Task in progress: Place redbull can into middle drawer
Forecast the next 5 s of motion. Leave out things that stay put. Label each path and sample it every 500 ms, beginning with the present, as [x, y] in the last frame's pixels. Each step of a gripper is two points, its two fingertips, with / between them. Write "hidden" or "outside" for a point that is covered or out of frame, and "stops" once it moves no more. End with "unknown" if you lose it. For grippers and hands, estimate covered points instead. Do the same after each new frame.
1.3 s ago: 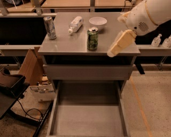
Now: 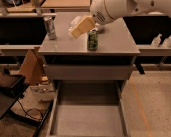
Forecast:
robot gripper with yellow fingers: [71, 36]/[91, 4] [65, 34]/[86, 5] [56, 33]/[78, 9] [48, 33]/[71, 14] [41, 33]/[65, 16] [39, 30]/[64, 15] [37, 27]/[61, 16] [36, 25]/[57, 16] [38, 22]/[53, 17] [40, 21]/[50, 18] [42, 19]/[52, 16]

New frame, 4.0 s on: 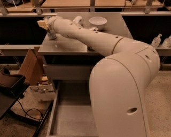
silver and blue Red Bull can: [50, 28] [50, 28] [51, 26] [56, 24] [64, 25] [60, 34] [52, 38] [47, 42] [50, 48] [56, 65] [63, 81]
robot gripper with yellow fingers: [38, 22]/[53, 17] [40, 21]/[50, 18] [42, 19]/[52, 16] [47, 17]/[57, 13] [54, 19]/[65, 13] [50, 28]/[61, 21] [41, 33]/[52, 24] [33, 37]/[45, 26] [37, 45]/[48, 33] [45, 63]/[54, 52] [53, 81]/[60, 70]

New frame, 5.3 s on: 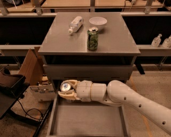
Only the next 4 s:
silver and blue Red Bull can: [68, 92] [64, 93] [65, 97] [67, 101] [71, 107] [72, 112] [71, 115] stops
robot gripper with yellow fingers: [58, 93]/[64, 82] [55, 95]/[60, 84] [56, 99]/[61, 89] [60, 102]/[64, 93] [64, 107]/[68, 99] [67, 112]/[70, 104] [66, 115]/[69, 106] [66, 118]/[71, 104] [65, 126]/[74, 99]

